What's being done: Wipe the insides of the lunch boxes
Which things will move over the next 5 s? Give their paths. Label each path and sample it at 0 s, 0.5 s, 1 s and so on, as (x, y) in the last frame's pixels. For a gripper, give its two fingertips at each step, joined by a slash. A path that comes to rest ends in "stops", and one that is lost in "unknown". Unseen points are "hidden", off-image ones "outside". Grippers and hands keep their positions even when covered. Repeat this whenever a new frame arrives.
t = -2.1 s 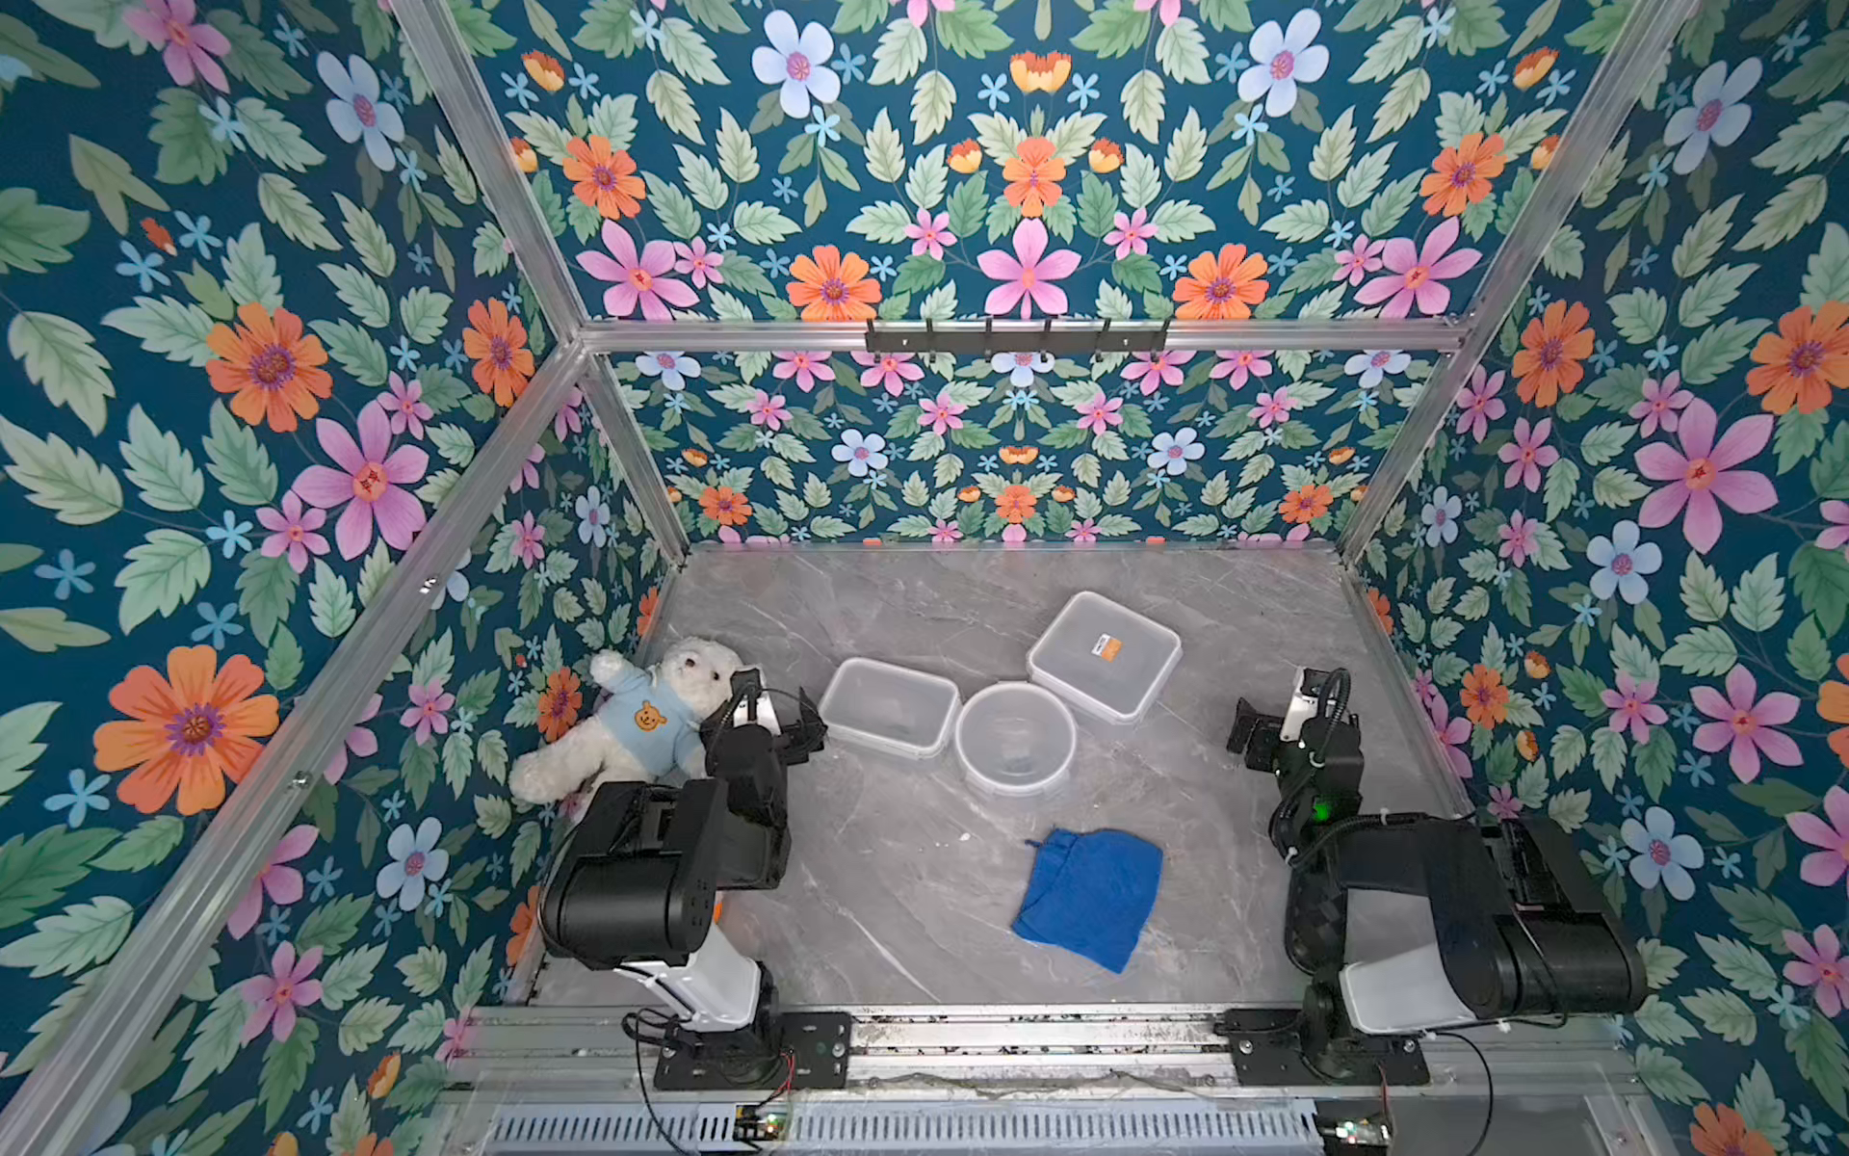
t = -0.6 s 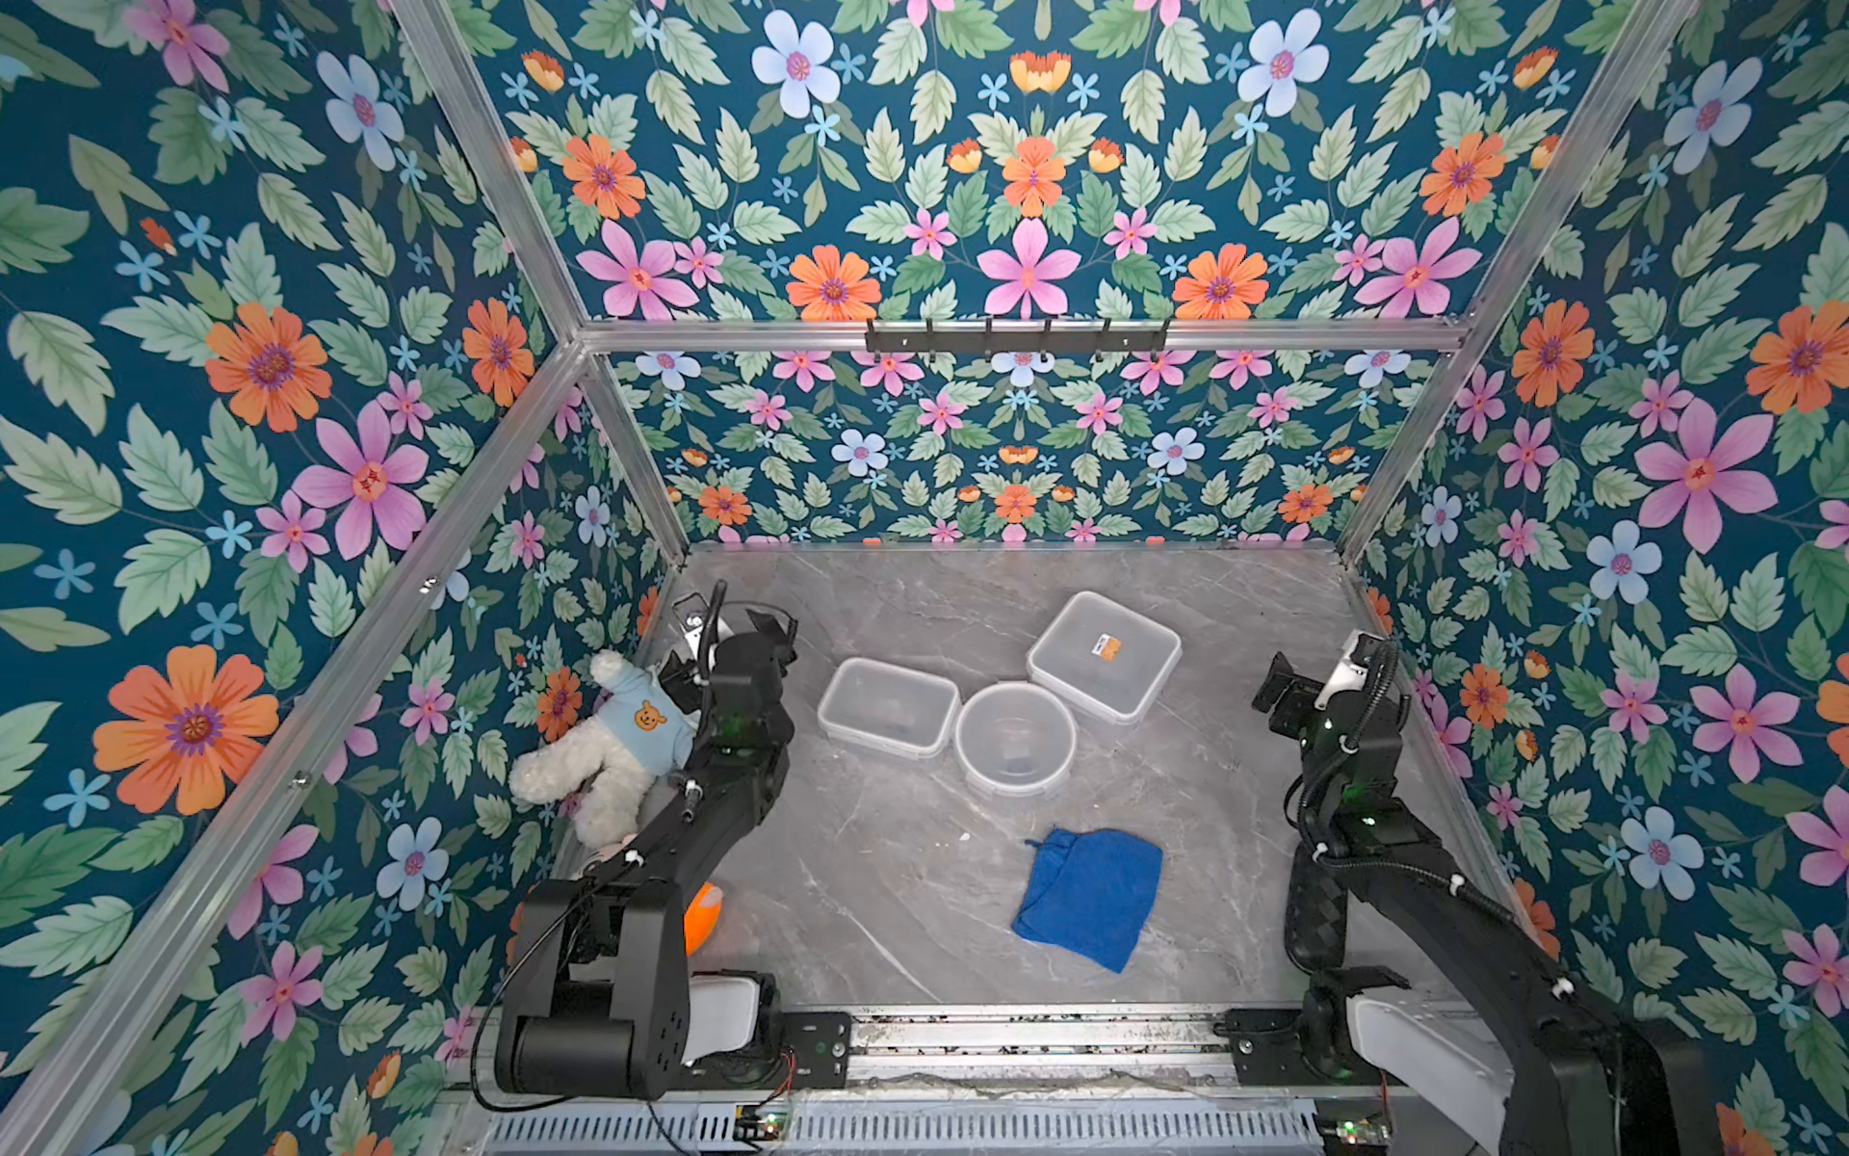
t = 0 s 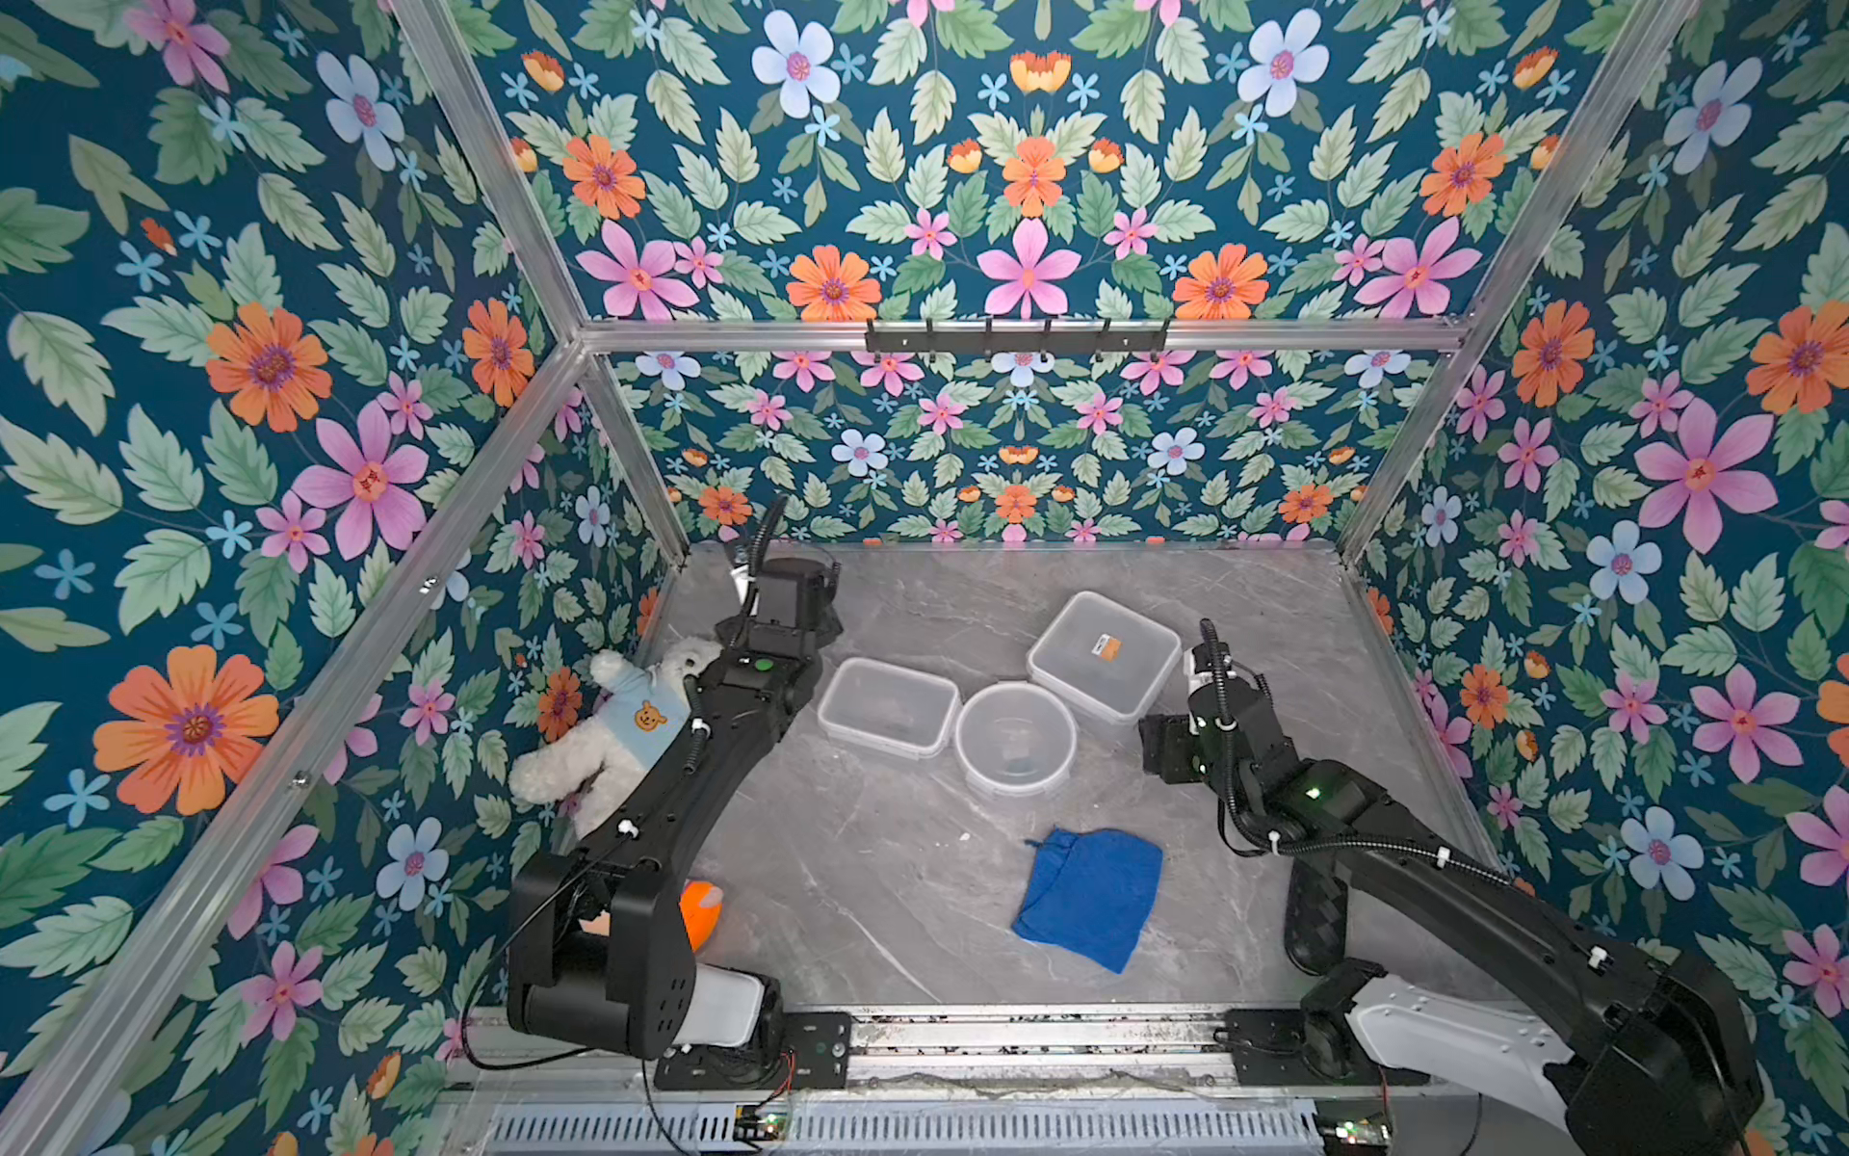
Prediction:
square clear lunch box: (1104, 662) (1104, 662) (1104, 662) (1104, 662) (1083, 647) (1049, 613) stops
clear lid with orange sticker: (1104, 650) (1104, 650) (1104, 650) (1104, 650) (1086, 636) (1052, 601) stops
round clear lunch box: (1014, 737) (1014, 737) (951, 734) stops
rectangular clear lunch box: (887, 708) (887, 708) (835, 699) stops
robot's left gripper: (745, 624)/(805, 598) (827, 649)/(886, 632) (849, 629)/(907, 614) (970, 590)/(1021, 581) (1005, 610)/(1052, 602) (972, 588)/(1019, 573) (1007, 566)/(1043, 554) (1033, 575)/(1063, 563) stops
robot's right gripper: (1141, 726)/(1199, 723) (1043, 747)/(1086, 745) (981, 736)/(1020, 733) (1145, 687)/(1187, 706) (1110, 659)/(1133, 681) (1091, 585)/(1109, 607) (1101, 595)/(1112, 618) (1103, 593)/(1106, 607) (1109, 598)/(1114, 608) (1106, 591)/(1117, 606) (1105, 607)/(1117, 628)

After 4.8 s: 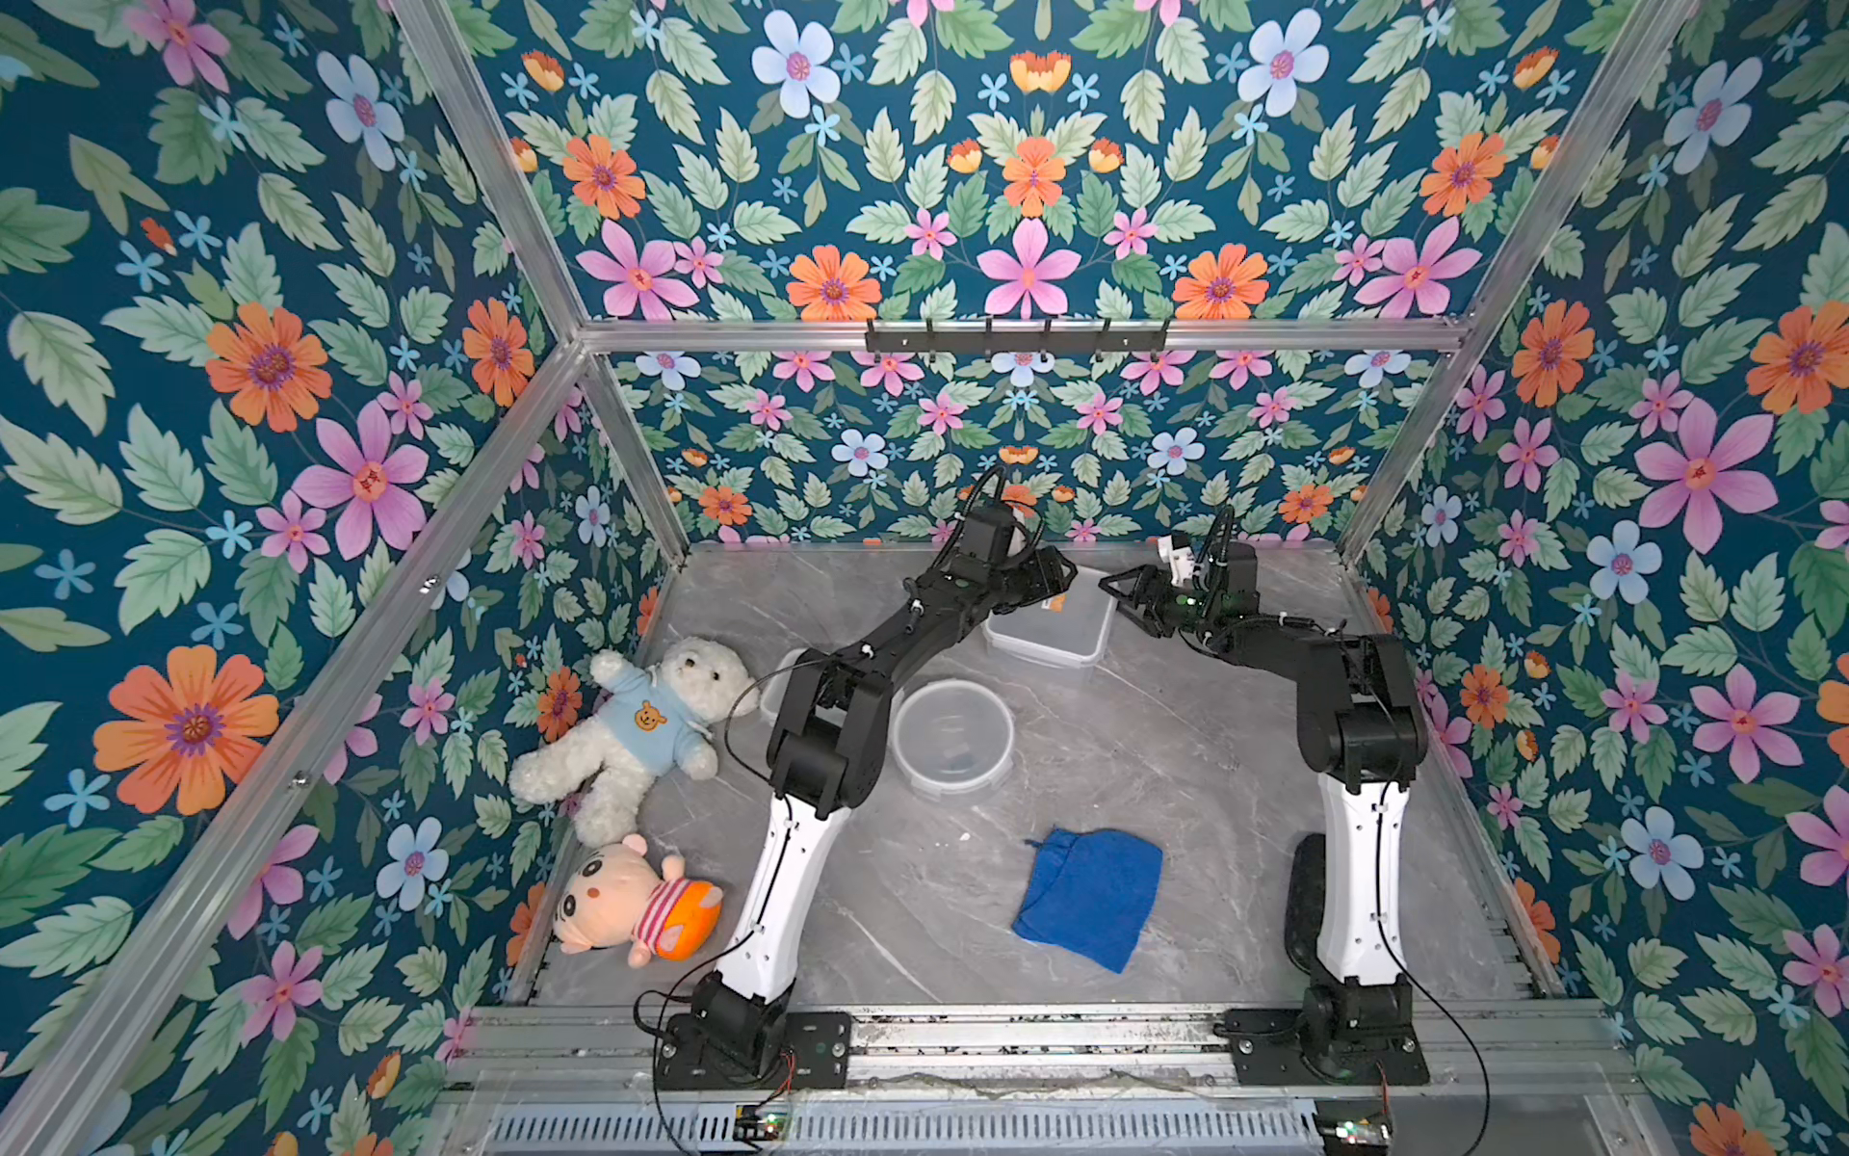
square clear lunch box: (1054, 618) (1054, 618) (1046, 613) (997, 607) (997, 607) (997, 607) (1016, 609) (1096, 618) stops
clear lid with orange sticker: (1054, 607) (1054, 607) (1046, 601) (997, 595) (997, 595) (997, 595) (1016, 598) (1096, 607) stops
robot's left gripper: (1036, 583)/(1074, 568) (1043, 595)/(1081, 582) (1062, 599)/(1090, 589) (1067, 604)/(1092, 594) (1021, 523)/(1056, 510) (905, 571)/(943, 547) (963, 610)/(993, 587) (1035, 603)/(1063, 578) (1027, 626)/(1049, 600) stops
robot's right gripper: (1102, 582)/(1114, 601) (1098, 624)/(1107, 645) (1097, 605)/(1099, 616) (1102, 598)/(1103, 601) (1068, 577)/(1072, 579) (1041, 599)/(1043, 599) (1046, 606)/(1048, 606) (1091, 619)/(1092, 619) (1107, 615)/(1107, 615) stops

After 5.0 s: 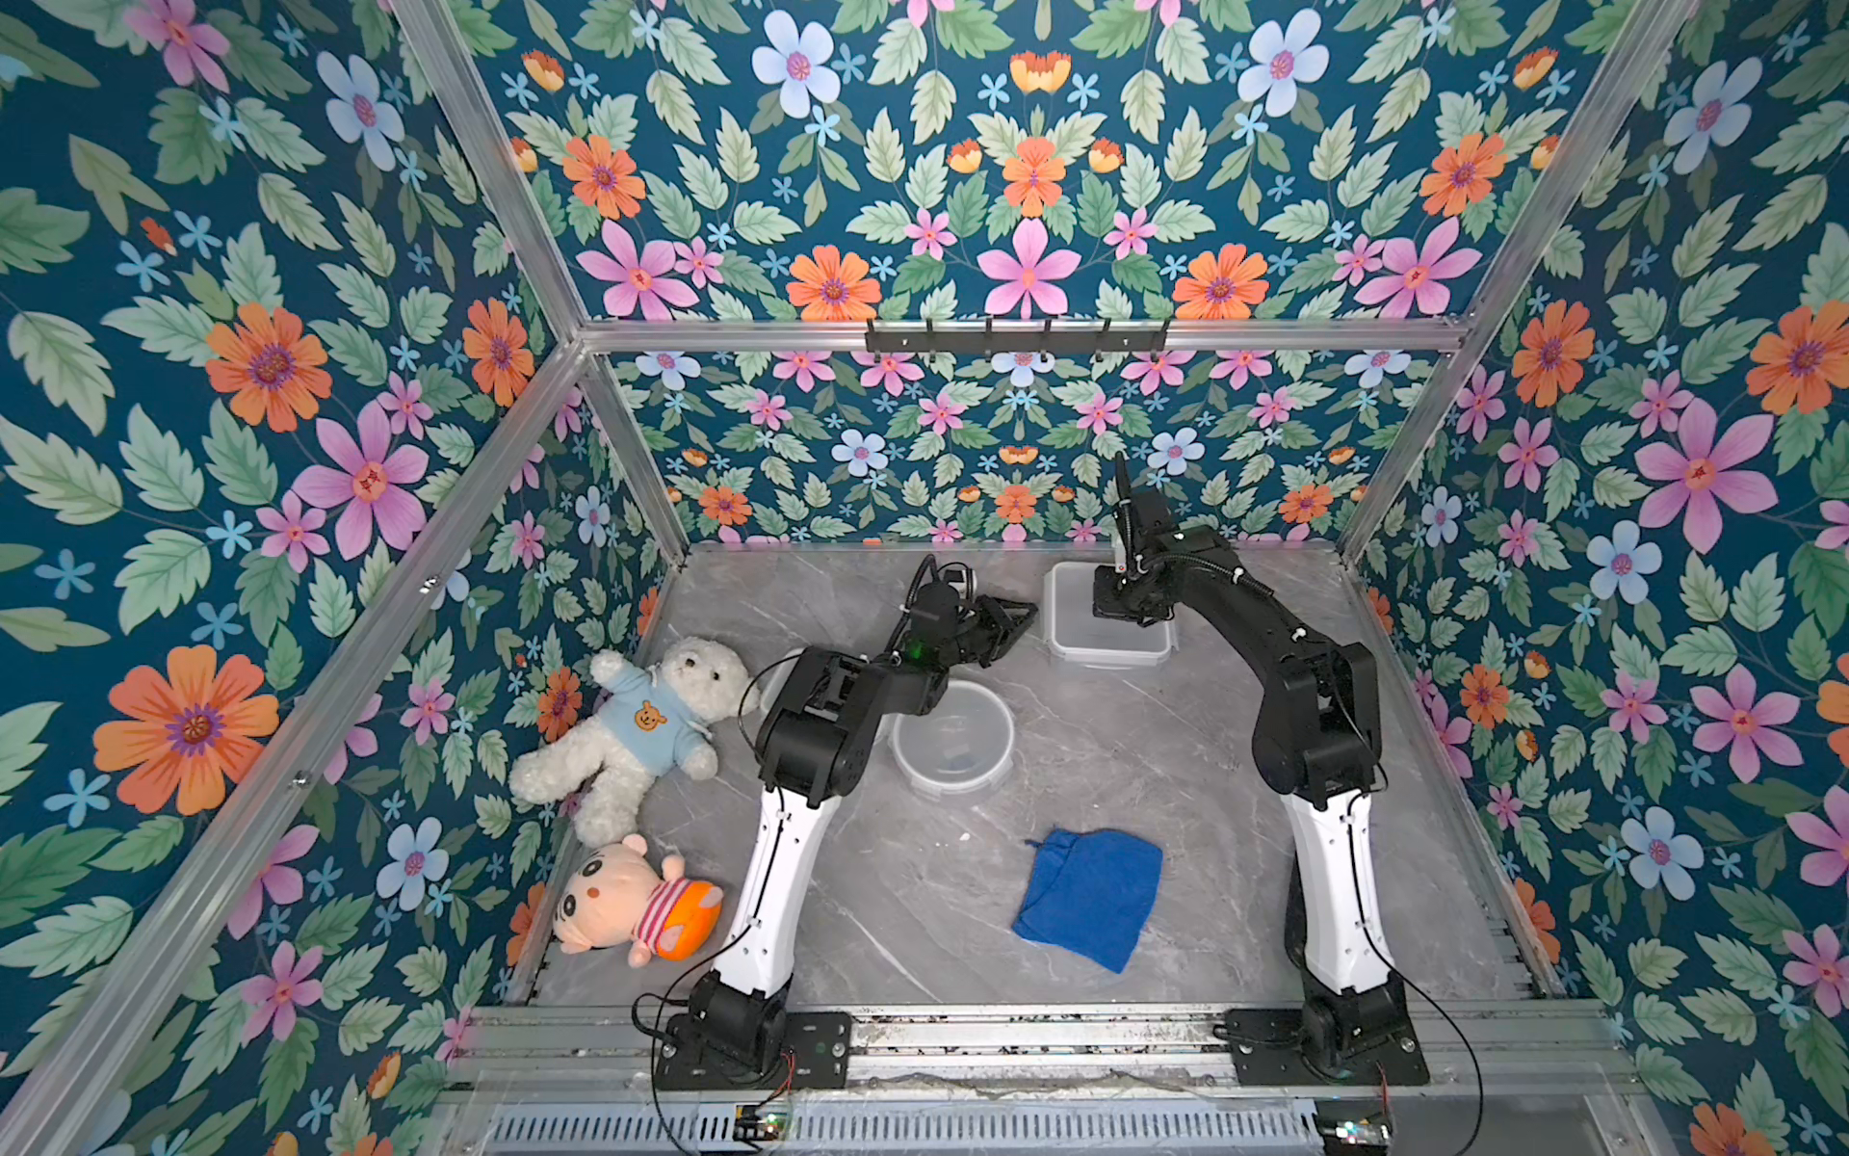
square clear lunch box: (1109, 618) (1109, 618) (1105, 616) (1100, 610) (1093, 606) (1086, 604) (1086, 607) (1084, 611) (1074, 611) stops
clear lid with orange sticker: (1109, 607) (1109, 607) (1105, 605) (1100, 598) (1093, 594) (1086, 593) (1086, 598) (1084, 598) (1074, 596) stops
robot's left gripper: (1034, 616)/(1039, 606) (1020, 608)/(1031, 599) (1014, 557)/(1046, 543) (1034, 552)/(1061, 538) (1034, 604)/(1053, 592) (1041, 651)/(1062, 639) (1038, 668)/(1067, 651) (1022, 528)/(1056, 517) (1003, 586)/(1034, 569) (1005, 605)/(1035, 585) (1024, 562)/(1057, 546)
robot's right gripper: (1109, 617)/(1109, 617) (1114, 612)/(1114, 612) (1158, 668)/(1159, 668) (1174, 667)/(1175, 667) (1170, 623)/(1170, 623) (1164, 598)/(1164, 598) (1178, 576)/(1178, 576) (1161, 635)/(1162, 636) (1147, 590)/(1149, 590) (1126, 594)/(1129, 596) (1152, 569)/(1154, 584)

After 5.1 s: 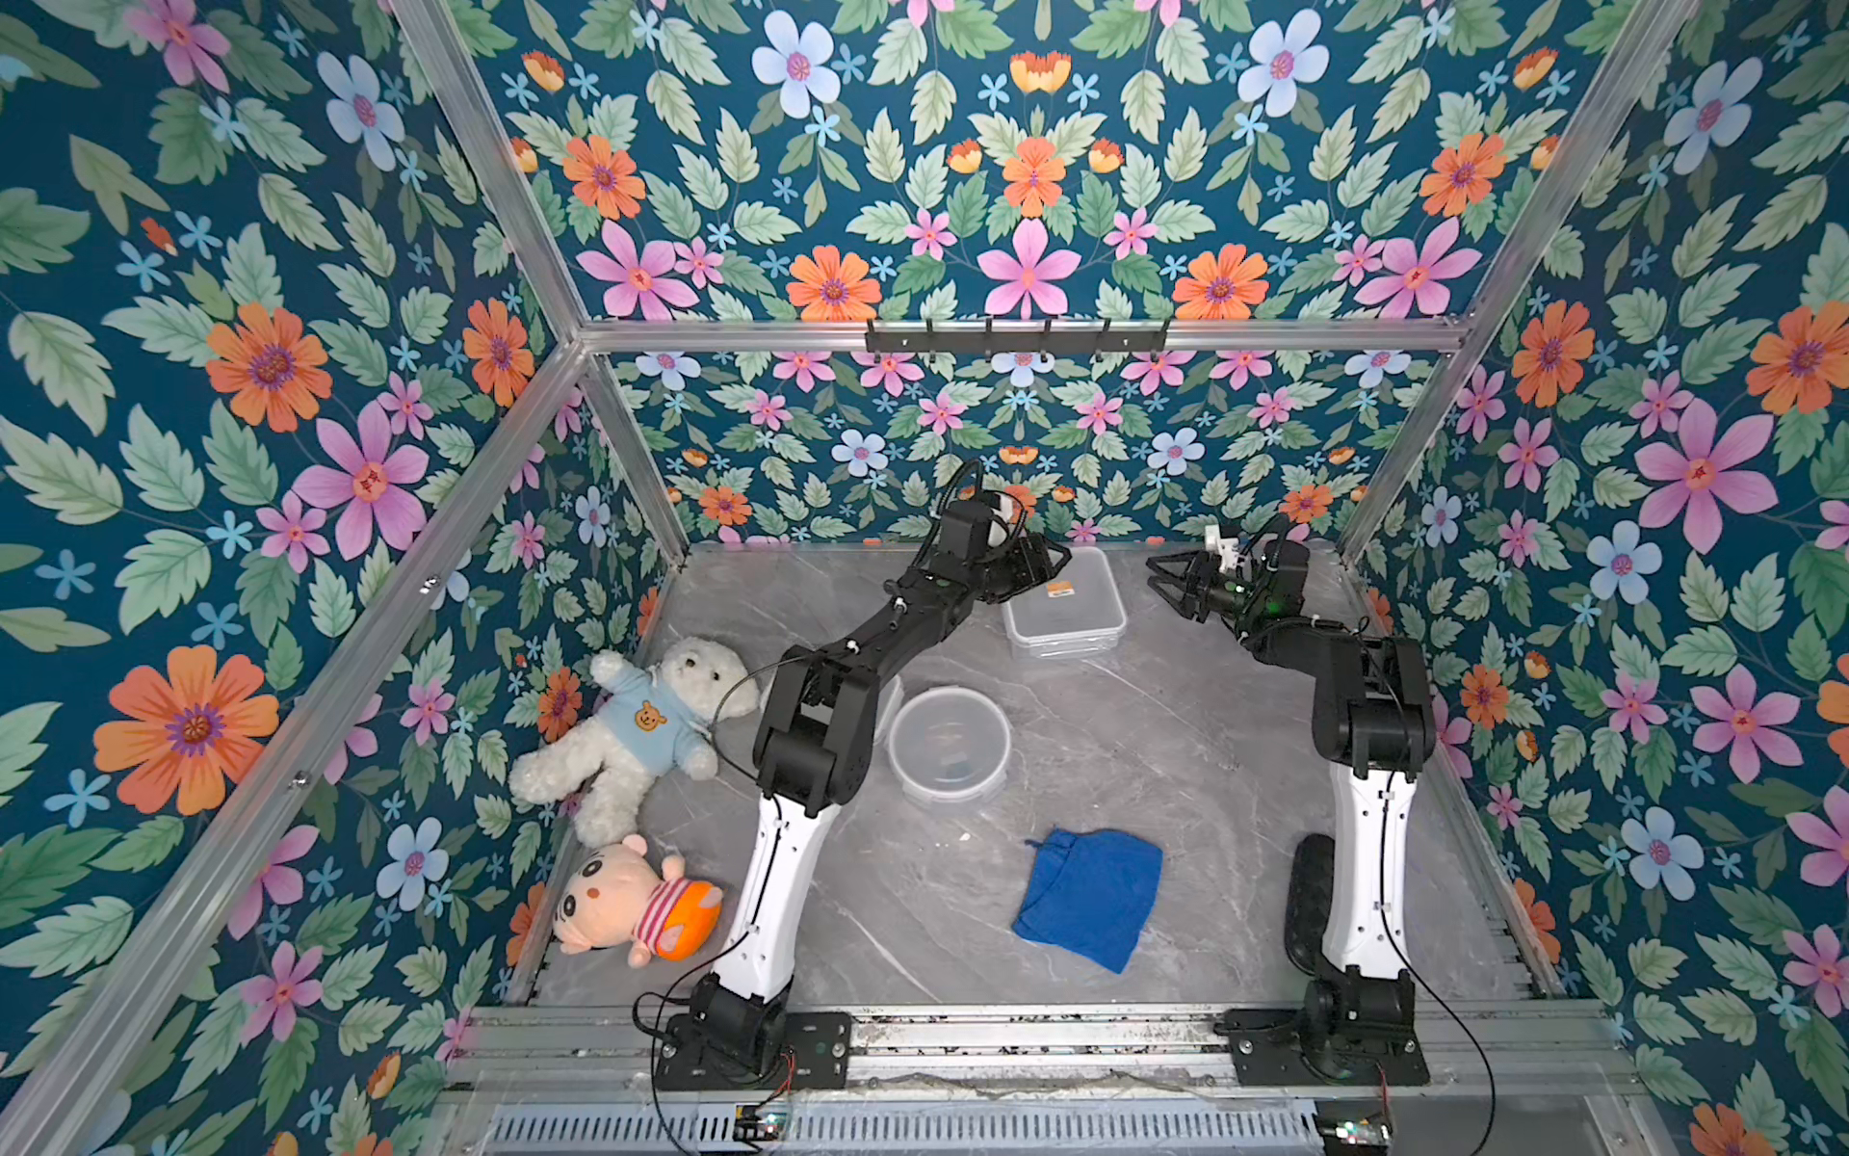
robot's left gripper: (1033, 568)/(1067, 551) (1042, 579)/(1073, 563) (1047, 581)/(1075, 566) (1048, 581)/(1075, 567) (1047, 577)/(1075, 562) (972, 595)/(1000, 572) (993, 602)/(1010, 577) (1012, 605)/(1021, 590) (1008, 608)/(1017, 597) (992, 608)/(1007, 599) (968, 589)/(1002, 574)
robot's right gripper: (1149, 560)/(1149, 577) (1114, 574)/(1113, 592) (1114, 578)/(1112, 587) (1122, 592)/(1122, 594) (1136, 606)/(1139, 608) (1057, 583)/(1058, 583) (1070, 593)/(1070, 593) (1077, 592)/(1078, 592) (1071, 593)/(1071, 593) (1066, 595)/(1066, 595) (1070, 608)/(1080, 609)

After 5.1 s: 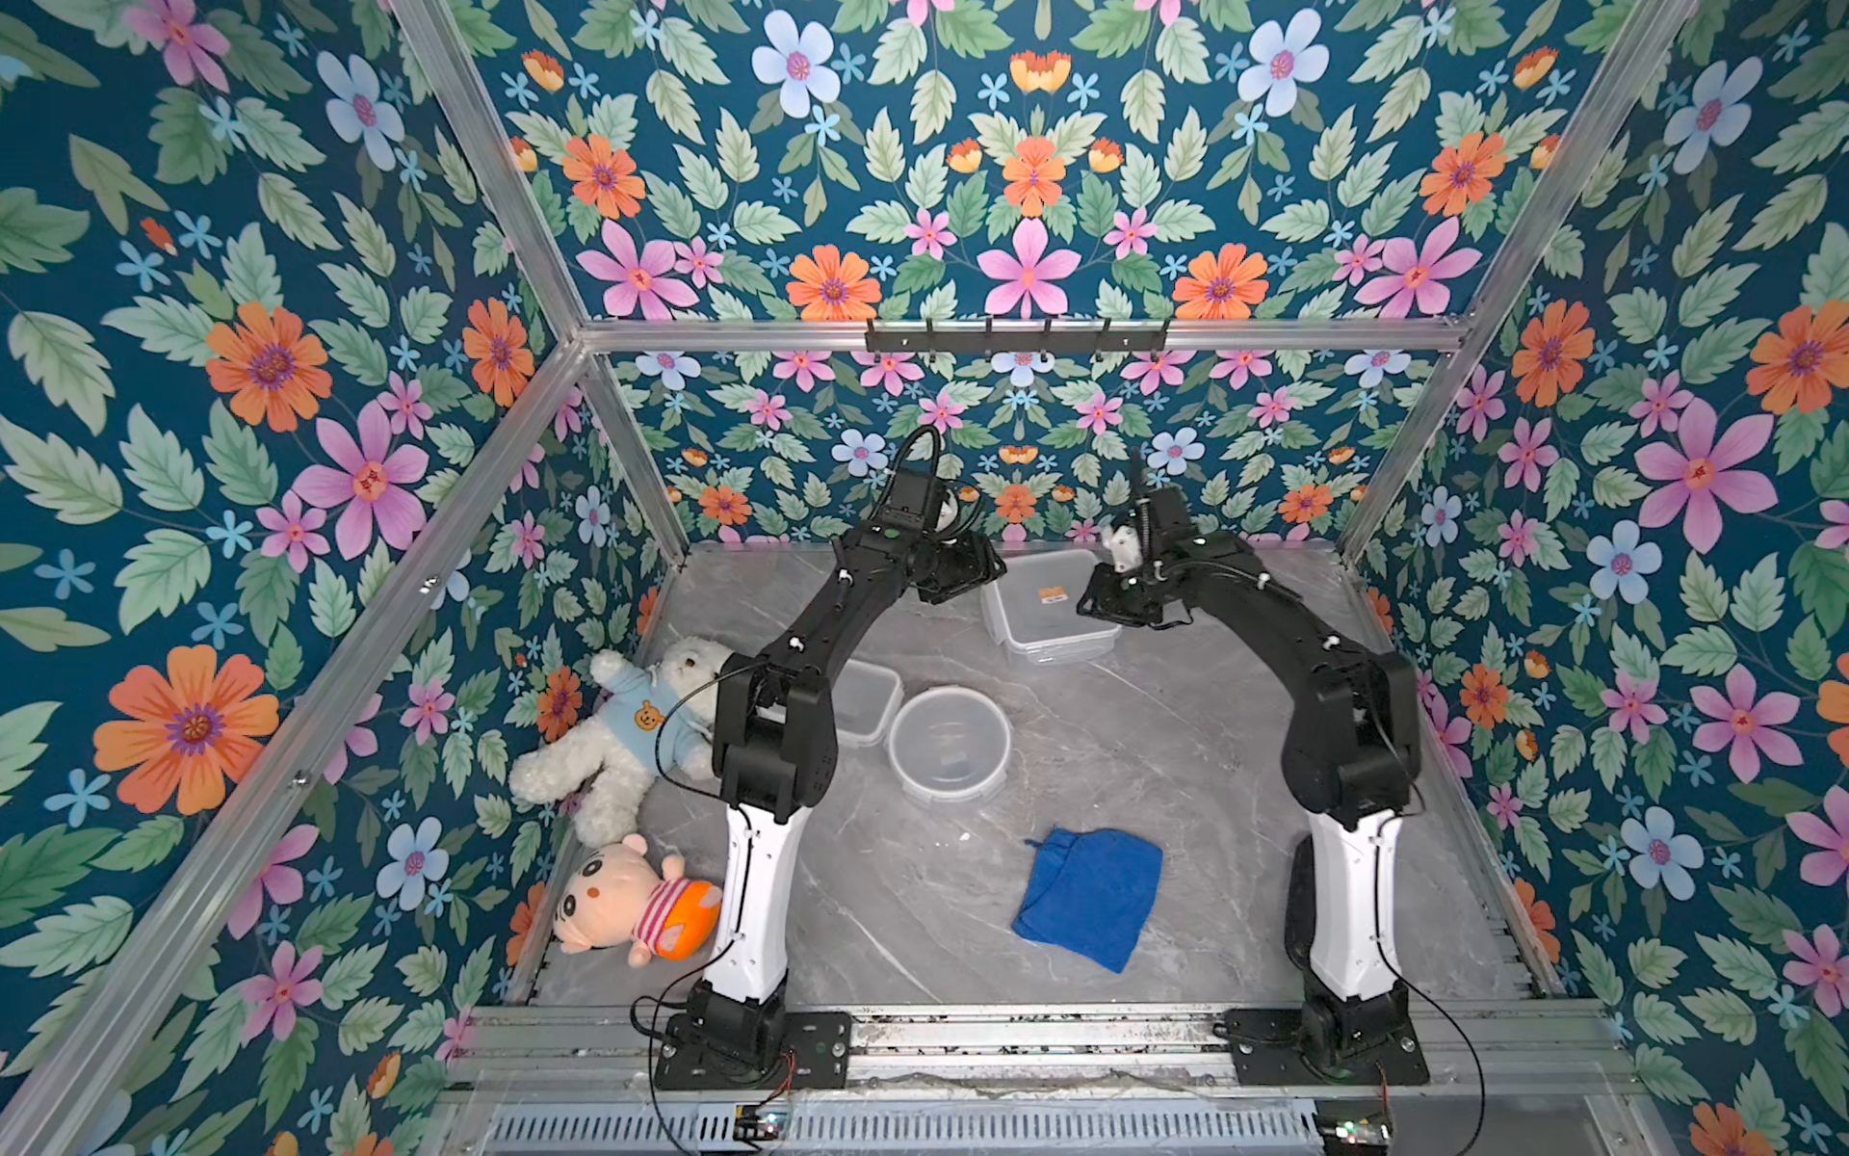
clear lid with orange sticker: (1054, 595) (1054, 595) (1054, 595) (1054, 595) (1054, 595) (1063, 591) (1078, 582) (1250, 701) (1365, 808) (1359, 840) (1363, 838)
robot's left gripper: (972, 583)/(1005, 568) (1046, 599)/(1071, 583) (1050, 597)/(1073, 583) (1050, 598)/(1072, 584) (1050, 597)/(1073, 584) (1023, 579)/(1055, 558) (980, 588)/(1015, 566) (986, 593)/(1019, 570) stops
robot's right gripper: (1082, 608)/(1100, 612) (1131, 587)/(1138, 607) (1108, 587)/(1107, 609) (1114, 576)/(1113, 593) (1111, 594)/(1111, 594) (1093, 565)/(1095, 566) (1095, 550)/(1097, 551) (1275, 709)/(1281, 710) (1319, 785)/(1325, 785) (1243, 808)/(1280, 811) (1169, 833)/(1213, 833)

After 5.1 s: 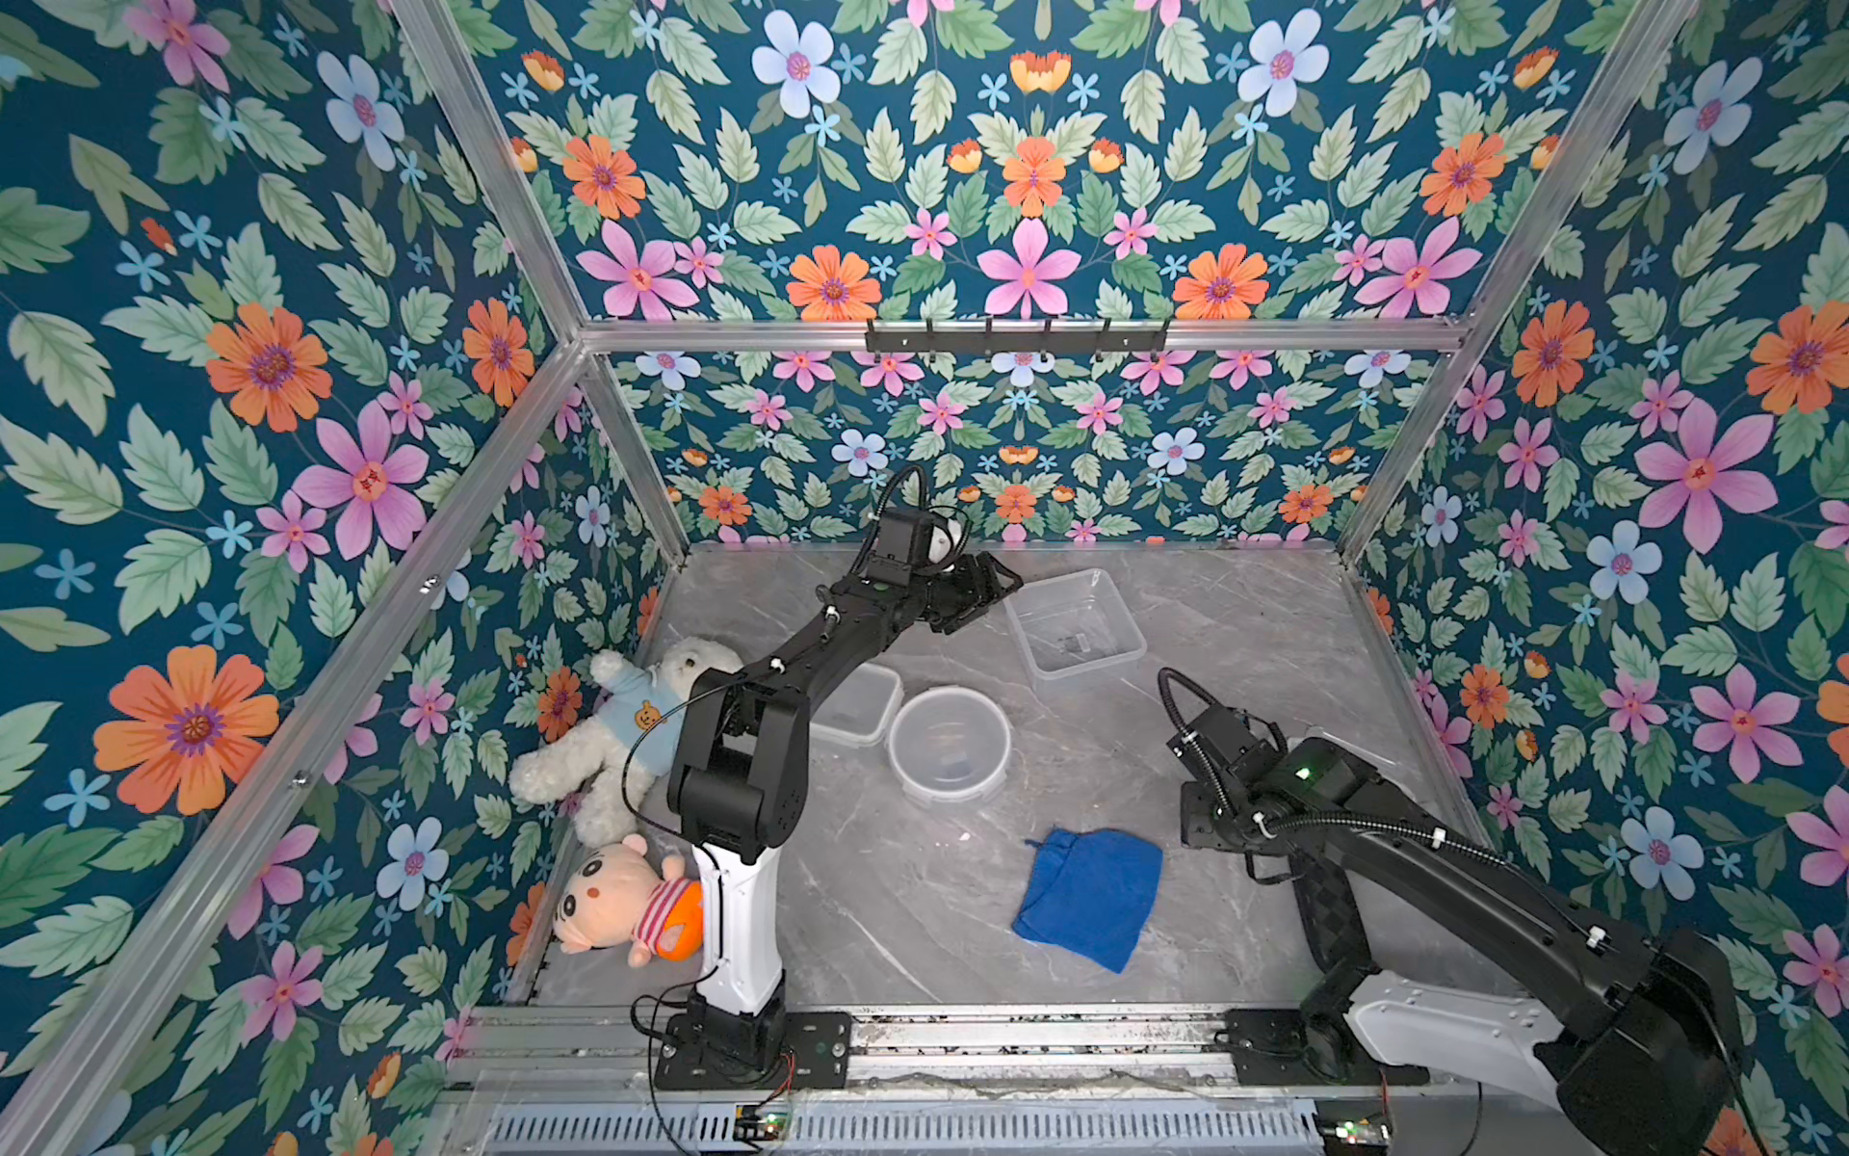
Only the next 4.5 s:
clear lid with orange sticker: (1364, 838) (1343, 817) (1339, 811) (1332, 801) (1317, 774) (1303, 748) stops
blue cloth: (1089, 893) (1089, 893) (1089, 893) (1089, 893) (1089, 893) (1089, 893) (1089, 893) (1088, 895) (1087, 823) (1089, 633)
robot's right gripper: (1188, 826)/(1237, 830) (1218, 773)/(1269, 781) (1223, 776)/(1271, 780) (1246, 787)/(1261, 788) (1235, 741)/(1240, 742) (1194, 750)/(1236, 756) (1073, 876)/(1119, 863) (1063, 897)/(1115, 884) (1113, 837)/(1116, 836) (1096, 612)/(1100, 613)

